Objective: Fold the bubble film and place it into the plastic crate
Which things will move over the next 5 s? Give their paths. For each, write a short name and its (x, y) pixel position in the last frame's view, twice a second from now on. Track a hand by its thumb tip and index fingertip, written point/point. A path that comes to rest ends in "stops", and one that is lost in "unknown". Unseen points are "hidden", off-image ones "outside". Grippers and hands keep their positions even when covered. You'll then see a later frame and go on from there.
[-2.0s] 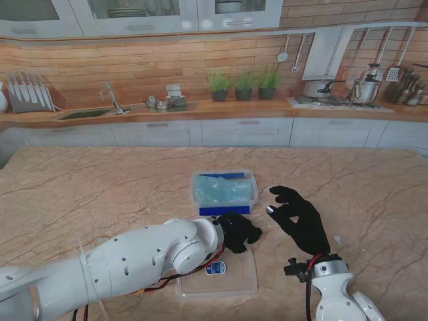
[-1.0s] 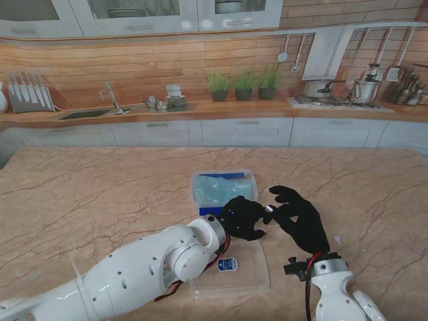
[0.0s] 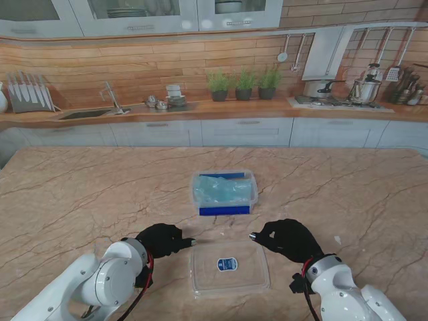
clear plastic lid with blue label: (229, 266) (229, 266) (228, 264) (228, 261) (227, 255) (227, 250) (228, 249) (228, 250) (229, 250) (229, 251) (226, 254)
left robot hand: (195, 242)/(179, 246) (198, 254)/(180, 264) (202, 250)/(183, 263) (207, 242)/(187, 257) (207, 234)/(187, 251) (205, 231)/(187, 248) (203, 232)/(186, 248) (203, 233)/(186, 248) (207, 232)/(189, 248) (209, 232)/(190, 248) (205, 233)/(187, 251)
right robot hand: (250, 236)/(257, 239) (256, 257)/(269, 259) (253, 257)/(270, 263) (248, 252)/(268, 261) (245, 243)/(266, 255) (247, 235)/(266, 247) (253, 234)/(269, 246) (252, 235)/(271, 246) (247, 234)/(268, 246) (242, 234)/(266, 246) (240, 237)/(264, 251)

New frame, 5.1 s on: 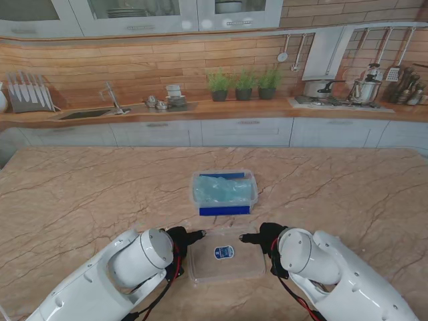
clear plastic lid with blue label: (225, 254) (225, 254) (226, 253) (225, 246) (223, 232) (222, 214) (222, 198) (223, 183) stops
left robot hand: (205, 233)/(186, 251) (203, 232)/(185, 251) (203, 229)/(186, 250) (201, 222)/(184, 244) (199, 209)/(182, 230) (198, 190)/(181, 211) (199, 173)/(183, 195) (200, 156)/(185, 179) (201, 156)/(187, 178) (202, 157)/(189, 178) (200, 161)/(188, 181)
right robot hand: (239, 237)/(264, 252) (241, 236)/(264, 251) (243, 237)/(265, 252) (242, 230)/(265, 245) (241, 217)/(263, 231) (239, 197)/(262, 213) (239, 181)/(261, 198) (238, 165)/(259, 183) (239, 166)/(260, 183) (240, 168)/(260, 184) (240, 170)/(259, 185)

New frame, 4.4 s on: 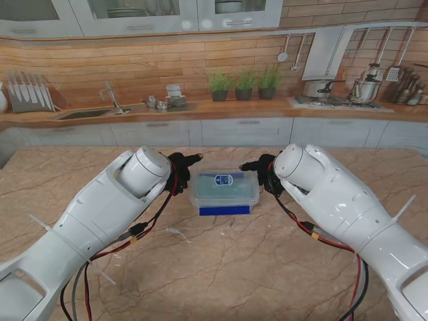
clear plastic lid with blue label: (224, 183) (224, 184) (224, 186) (223, 187) (223, 187) (223, 187) (223, 187) (222, 191) (221, 198) (220, 202) (219, 203)
clear plastic box with blue latches: (224, 193) (224, 193) (224, 193) (223, 193) (223, 193) (223, 193) (223, 193) (223, 197) (221, 203) (220, 207) (219, 208)
light blue bubble film: (223, 191) (223, 191) (223, 191) (223, 191) (223, 191) (223, 191) (223, 191) (222, 195) (221, 202) (220, 206) (219, 207)
left robot hand: (202, 156)/(189, 178) (201, 160)/(188, 181) (199, 164)/(188, 183) (201, 173)/(187, 189) (198, 173)/(185, 188) (199, 180)/(189, 198) (199, 187)/(192, 209) (200, 190)/(193, 212) (200, 191)/(191, 212) (201, 193)/(189, 212) (202, 198)/(187, 211)
right robot hand: (240, 167)/(260, 184) (240, 170)/(259, 185) (241, 172)/(259, 187) (244, 176)/(259, 192) (248, 175)/(261, 189) (242, 168)/(253, 179) (236, 160)/(244, 170) (235, 167)/(244, 176) (237, 181)/(248, 191) (238, 191)/(251, 202) (239, 194)/(251, 207)

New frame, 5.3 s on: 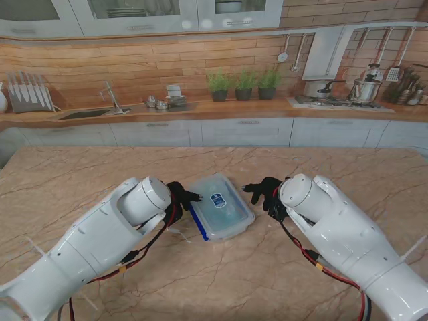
clear plastic lid with blue label: (219, 203) (219, 203) (221, 205) (222, 206) (224, 207) (224, 207) (224, 207) (222, 204) (222, 197) (220, 193) (218, 191)
clear plastic box with blue latches: (219, 208) (219, 208) (221, 210) (222, 211) (224, 212) (224, 212) (224, 211) (222, 209) (222, 203) (220, 199) (218, 196)
light blue bubble film: (219, 207) (219, 207) (221, 209) (222, 210) (223, 210) (224, 211) (224, 210) (222, 208) (222, 201) (220, 197) (218, 195)
left robot hand: (202, 198)/(188, 209) (203, 197)/(190, 210) (205, 200)/(193, 213) (206, 201)/(194, 215) (207, 202)/(195, 216) (208, 202)/(196, 216) (209, 200)/(196, 215) (209, 198)/(195, 213) (209, 187)/(196, 203) (206, 182)/(193, 198) (203, 178)/(191, 194)
right robot hand: (242, 188)/(253, 203) (237, 186)/(245, 201) (225, 183)/(239, 195) (228, 183)/(241, 195) (230, 183)/(243, 196) (229, 186)/(245, 195) (229, 192)/(244, 190) (227, 191)/(240, 187) (229, 181)/(243, 185) (228, 178)/(242, 185) (227, 176)/(241, 185)

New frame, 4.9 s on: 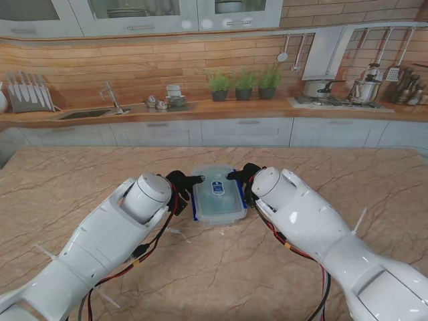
left robot hand: (204, 178)/(191, 194) (198, 176)/(187, 192) (194, 174)/(185, 190) (199, 178)/(192, 194) (204, 177)/(199, 196) (202, 175)/(201, 194) (199, 175)/(200, 193) (197, 175)/(198, 192) (195, 175)/(194, 191) (195, 176)/(192, 191) (198, 179)/(191, 192)

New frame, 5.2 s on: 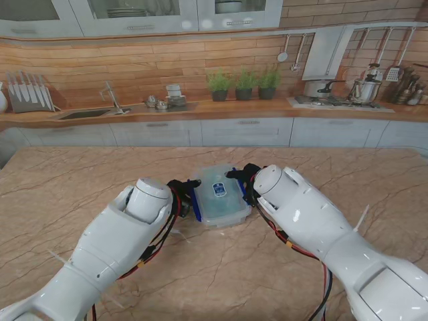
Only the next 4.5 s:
left robot hand: (201, 182)/(191, 193) (203, 181)/(191, 189) (203, 183)/(189, 185) (203, 183)/(190, 184) (202, 181)/(188, 182) (202, 179)/(185, 180) (192, 170)/(172, 169) (186, 156)/(175, 154) (186, 161)/(176, 150) (187, 178)/(179, 158)
right robot hand: (225, 175)/(242, 185) (223, 178)/(241, 186) (222, 179)/(239, 187) (221, 179)/(239, 187) (223, 179)/(240, 187) (224, 179)/(241, 187) (232, 173)/(244, 183) (238, 160)/(246, 156) (235, 165)/(241, 149) (233, 177)/(235, 153)

